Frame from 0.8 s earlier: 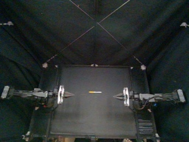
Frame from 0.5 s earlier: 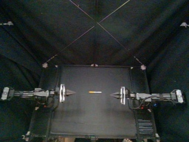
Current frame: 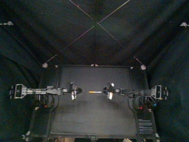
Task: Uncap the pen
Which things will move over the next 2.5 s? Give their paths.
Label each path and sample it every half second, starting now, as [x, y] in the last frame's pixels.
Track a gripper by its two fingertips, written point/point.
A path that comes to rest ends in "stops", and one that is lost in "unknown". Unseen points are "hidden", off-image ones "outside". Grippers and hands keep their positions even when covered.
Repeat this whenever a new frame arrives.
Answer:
left gripper: [82, 90]/[82, 92] [85, 90]/[85, 93] [88, 90]/[88, 95] [89, 91]/[89, 94] [90, 92]/[90, 94] [91, 92]/[91, 93]
right gripper: [102, 93]/[102, 90] [100, 93]/[100, 91] [97, 94]/[97, 92] [96, 94]/[97, 92] [95, 94]/[96, 92] [95, 94]/[95, 93]

